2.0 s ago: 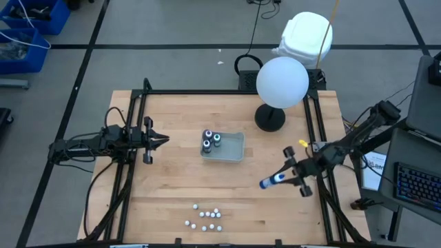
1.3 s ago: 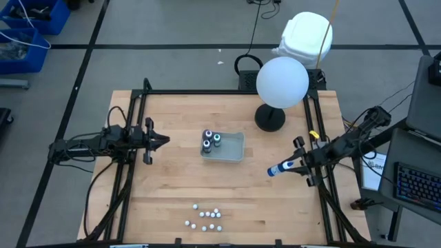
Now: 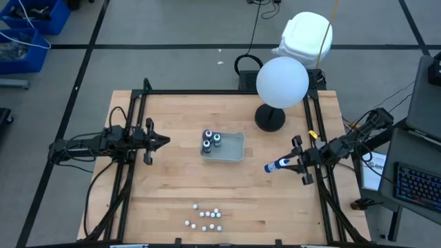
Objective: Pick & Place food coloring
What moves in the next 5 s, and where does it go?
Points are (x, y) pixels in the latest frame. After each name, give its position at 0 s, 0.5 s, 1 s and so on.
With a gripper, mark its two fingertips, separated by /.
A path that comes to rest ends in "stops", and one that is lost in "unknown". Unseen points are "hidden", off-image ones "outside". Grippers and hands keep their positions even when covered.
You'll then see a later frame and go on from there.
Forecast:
blue food coloring bottle: (276, 165) (260, 164) (229, 159) (219, 151) (219, 149) (218, 148) (218, 148) (217, 147) (214, 148) stops
robot's right gripper: (281, 164)/(280, 158) (265, 164)/(264, 158) (227, 162)/(228, 156) (216, 150)/(217, 145) (216, 147)/(217, 142) (216, 147)/(217, 142) (216, 147)/(217, 142) (214, 147)/(215, 142) stops

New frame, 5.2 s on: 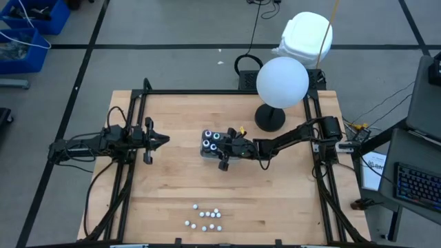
robot's right gripper: (212, 149)/(214, 143) (212, 148)/(214, 142) (212, 149)/(215, 140) (213, 147)/(216, 137) (232, 147)/(233, 141) (259, 138)/(259, 138) (269, 142)/(269, 142) (274, 143)/(274, 143) stops

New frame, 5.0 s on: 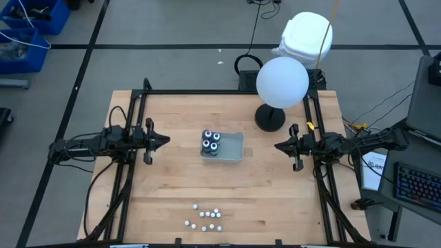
robot's left gripper: (171, 138)/(171, 140) (173, 142)/(173, 144) (180, 159)/(180, 161) (196, 170)/(196, 172) (198, 193)/(197, 196) (197, 200)/(195, 211) stops

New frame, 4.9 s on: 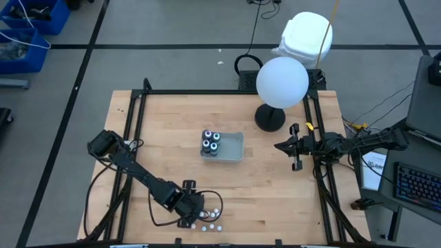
robot's left gripper: (197, 200)/(196, 211) (198, 200)/(196, 211) (197, 204)/(196, 209) (196, 203)/(195, 206) (191, 191)/(190, 195) (187, 182)/(187, 185) (208, 171)/(208, 174) (233, 156)/(232, 160) (234, 135)/(234, 139) (236, 140)/(236, 144) (236, 140)/(236, 143)

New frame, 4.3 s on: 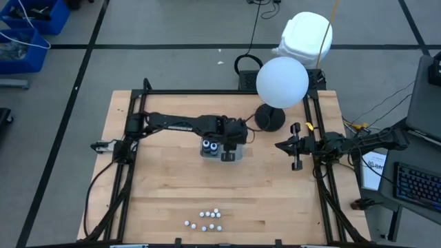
robot's left gripper: (236, 141)/(235, 144) (236, 140)/(236, 143) (238, 140)/(238, 143) (238, 140)/(238, 144) (237, 133)/(238, 144) (204, 130)/(206, 143) (193, 169)/(192, 175) (187, 179)/(187, 179) (185, 178)/(185, 178) (188, 179)/(188, 179) (188, 178)/(188, 180)

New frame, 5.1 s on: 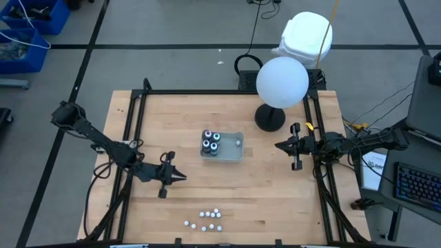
robot's left gripper: (188, 178)/(187, 180) (187, 178)/(187, 180) (188, 178)/(188, 180) (191, 201)/(190, 202) (196, 207)/(194, 213) (203, 209)/(199, 221) (204, 208)/(201, 219) (205, 210)/(202, 221) (206, 207)/(203, 219) stops

